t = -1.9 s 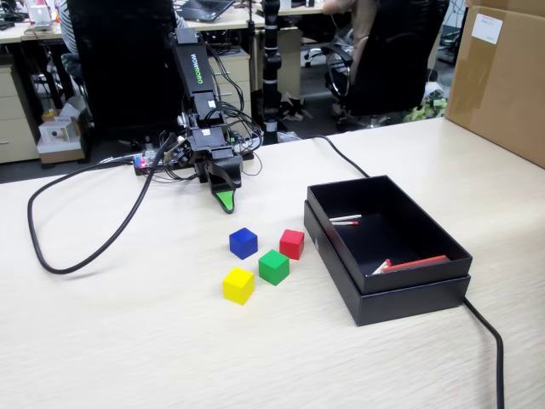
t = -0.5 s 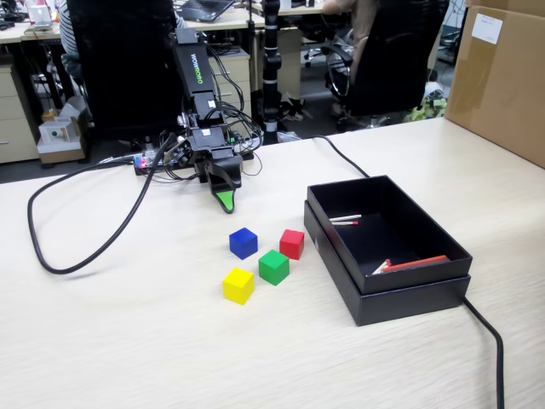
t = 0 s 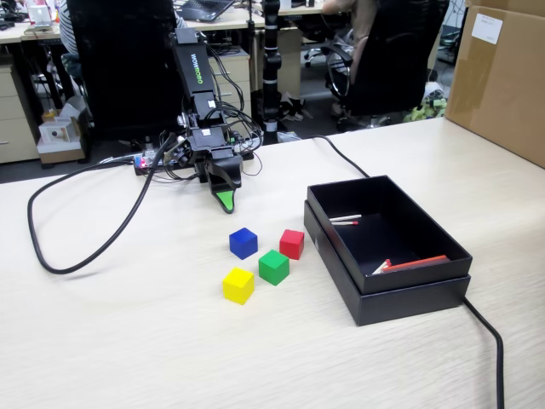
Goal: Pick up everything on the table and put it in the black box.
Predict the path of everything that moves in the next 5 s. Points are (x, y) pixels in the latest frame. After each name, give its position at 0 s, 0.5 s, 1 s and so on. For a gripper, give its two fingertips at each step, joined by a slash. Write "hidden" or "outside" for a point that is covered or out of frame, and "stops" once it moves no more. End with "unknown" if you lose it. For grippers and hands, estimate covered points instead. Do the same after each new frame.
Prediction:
robot gripper: (230, 212)/(234, 190) (230, 212)/(234, 190) (230, 212)/(234, 190) (230, 212)/(234, 190) (230, 212)/(234, 190) (230, 212)/(234, 190) (230, 212)/(234, 190) (230, 212)/(234, 190) (231, 212)/(238, 190) (234, 215)/(246, 210) (238, 219)/(256, 234)

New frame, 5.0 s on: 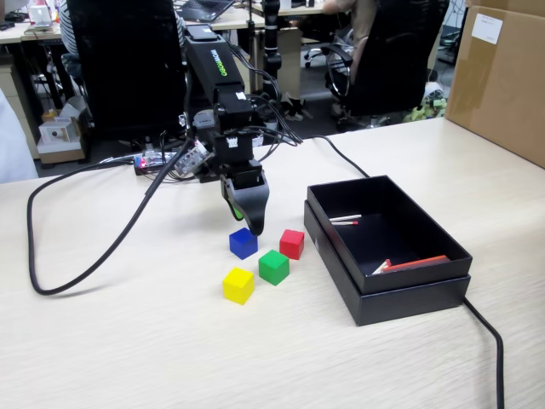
blue cube: (244, 243) (251, 224) (258, 206) (280, 206) (314, 218) (347, 229) (353, 232) stops
yellow cube: (238, 285) (238, 285) (238, 285) (238, 285) (238, 285) (238, 285) (238, 285) (238, 285) (262, 261) (302, 219) (337, 195)
robot gripper: (238, 219)/(256, 234) (245, 209)/(263, 224) (252, 200)/(271, 214) (256, 197)/(277, 209) (257, 199)/(282, 206) (259, 201)/(288, 203) (250, 228)/(278, 236) (238, 261)/(264, 278) (257, 251)/(283, 269) (296, 211)/(322, 225) (331, 186)/(358, 196)

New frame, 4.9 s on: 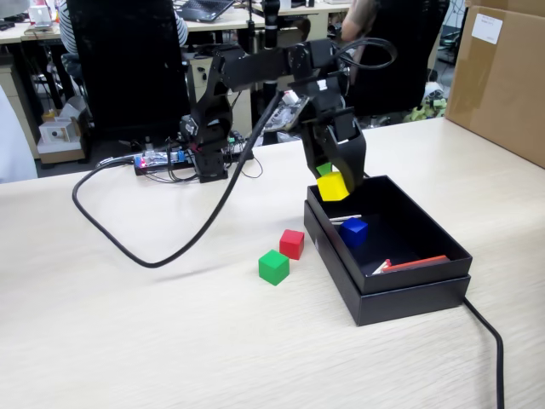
yellow cube: (334, 186) (348, 232) (354, 251) stops
green cube: (273, 267) (273, 267) (273, 267) (273, 267) (273, 267) (279, 249) (305, 211) (364, 208) (377, 237) (396, 250) (399, 252)
robot gripper: (327, 179)/(353, 190) (345, 212)/(377, 219) (330, 232)/(364, 240) (293, 243)/(328, 258) (256, 254)/(291, 275) (267, 245)/(296, 267) (295, 207)/(320, 223) (355, 202)/(380, 213) (354, 219)/(379, 226) (308, 190)/(337, 195) (274, 213)/(302, 233)

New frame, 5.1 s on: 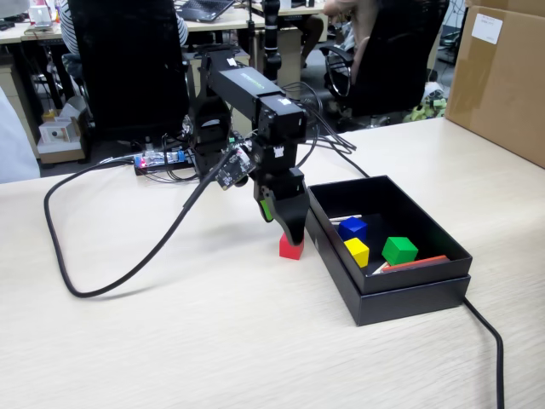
red cube: (291, 245) (291, 245) (317, 227) (342, 208) (365, 205) (382, 223) (396, 237) stops
robot gripper: (268, 221)/(295, 245) (279, 237)/(308, 262) (305, 223)/(333, 240) (330, 209)/(357, 218) (325, 193)/(350, 193) (273, 174)/(296, 164) (230, 166)/(249, 148) (221, 195)/(230, 184) (219, 209)/(221, 196) (222, 213)/(223, 192) (222, 213)/(223, 192)

